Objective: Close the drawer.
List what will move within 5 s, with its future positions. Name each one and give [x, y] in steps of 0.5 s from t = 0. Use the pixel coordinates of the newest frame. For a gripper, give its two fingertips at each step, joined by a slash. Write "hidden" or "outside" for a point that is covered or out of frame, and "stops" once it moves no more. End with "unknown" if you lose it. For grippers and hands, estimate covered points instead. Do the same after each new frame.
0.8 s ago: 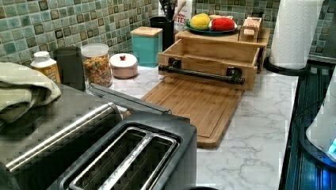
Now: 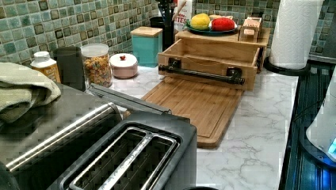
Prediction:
wooden drawer with black handle: [210, 64] [210, 64] [210, 64] [210, 64] [210, 64] [210, 64] [212, 61] [215, 57] [218, 53] [220, 50] [220, 50]
black robot gripper: [167, 23]/[170, 23] [175, 42]/[178, 42] [179, 56]/[182, 56] [181, 70]/[184, 69] [188, 83]/[190, 82] [195, 89]/[196, 88] [200, 85]/[202, 84] [205, 78]/[207, 77] [210, 70]/[211, 69] [214, 64]/[215, 62] [215, 62]/[216, 61]

